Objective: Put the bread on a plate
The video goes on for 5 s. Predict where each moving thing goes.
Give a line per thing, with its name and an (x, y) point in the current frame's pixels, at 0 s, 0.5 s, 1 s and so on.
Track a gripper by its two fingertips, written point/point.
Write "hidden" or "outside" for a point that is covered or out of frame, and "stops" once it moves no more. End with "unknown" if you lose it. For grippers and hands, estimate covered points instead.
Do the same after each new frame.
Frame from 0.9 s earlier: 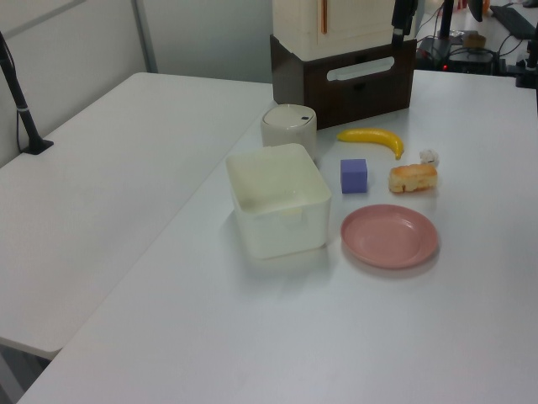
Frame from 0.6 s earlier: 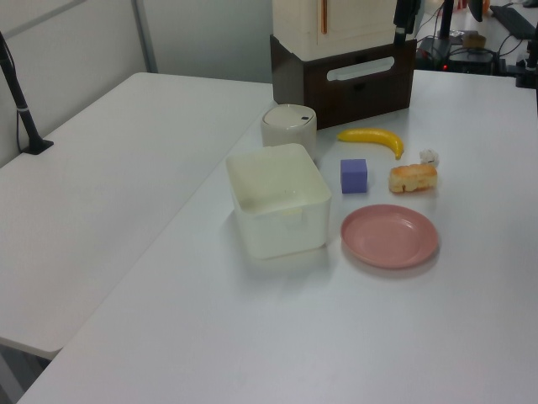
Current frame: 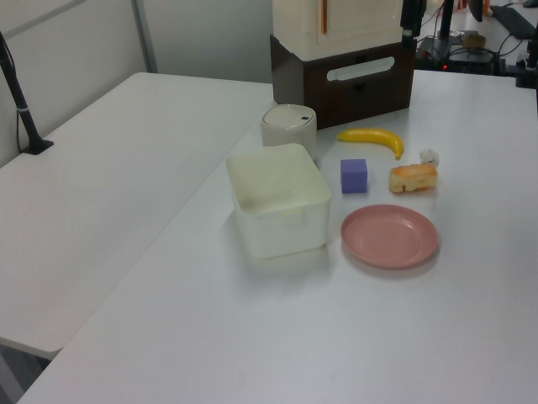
gripper: (414, 36)/(406, 48) (420, 39)/(414, 53) (426, 64)/(421, 81) (430, 86)/(429, 106) (430, 94)/(433, 114) (419, 114)/(422, 136) (420, 134)/(426, 156) (416, 150)/(424, 172) (419, 159)/(428, 182) (423, 171)/(429, 183) (421, 171)/(422, 176)

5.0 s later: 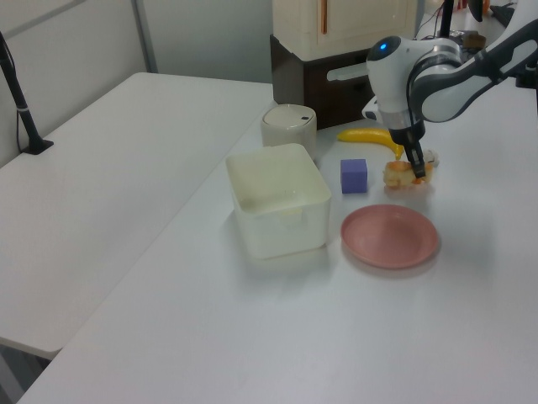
golden bread roll: (409, 173) (405, 169) (397, 185) (399, 217) (405, 230) stops
gripper: (420, 171)/(422, 176) (417, 166)/(418, 169) (408, 179)/(410, 183) (409, 210)/(412, 213) (394, 192)/(409, 212) (391, 173)/(405, 199) (394, 102)/(395, 126) (407, 47)/(397, 60) (425, 8)/(411, 17) outside/(431, 5) (434, 15)/(417, 24)

